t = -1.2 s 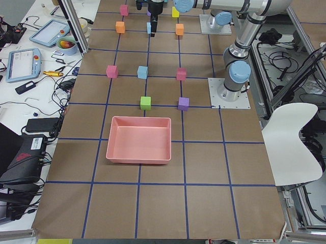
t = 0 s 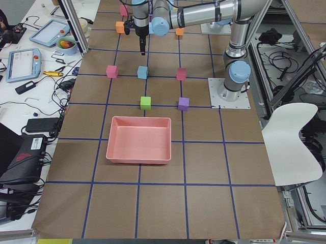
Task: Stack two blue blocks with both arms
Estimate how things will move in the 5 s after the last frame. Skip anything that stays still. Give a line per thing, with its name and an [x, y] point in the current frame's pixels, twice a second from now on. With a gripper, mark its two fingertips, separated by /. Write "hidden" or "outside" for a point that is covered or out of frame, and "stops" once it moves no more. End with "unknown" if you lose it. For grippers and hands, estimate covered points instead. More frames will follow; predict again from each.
left gripper: [143, 55]/[143, 49] [143, 62]/[143, 56] [142, 69]/[142, 63] [142, 75]/[142, 69] [143, 78]/[143, 72] [142, 77]/[142, 72] [140, 76]/[140, 71] [139, 76]/[139, 71] [138, 75]/[138, 70] [137, 75]/[138, 70] [138, 72]/[138, 67]
right gripper: outside outside outside [154, 20]/[153, 15] [153, 27]/[153, 23] [153, 29]/[152, 25] [154, 32]/[153, 28] [156, 34]/[156, 30] [159, 37]/[158, 33] [162, 42]/[162, 38] [164, 44]/[164, 40]

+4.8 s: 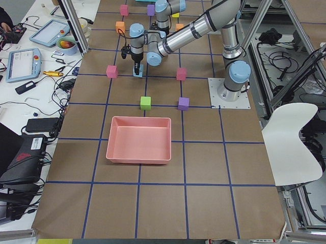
light blue block: [138, 71] [140, 65] [142, 60] [149, 51] [156, 44] [161, 42] [164, 42] stops
left gripper: [137, 75]/[138, 70] [139, 69]/[139, 64] [141, 64]/[141, 59] [148, 55]/[148, 49] [156, 48]/[156, 43] [161, 46]/[161, 41] [164, 46]/[164, 41] [164, 46]/[164, 41] [164, 46]/[164, 41] [159, 43]/[159, 37] [152, 41]/[153, 36]
right gripper: [164, 45]/[164, 41] [164, 43]/[164, 38] [164, 41]/[164, 36] [162, 28]/[161, 24] outside outside outside outside outside outside outside

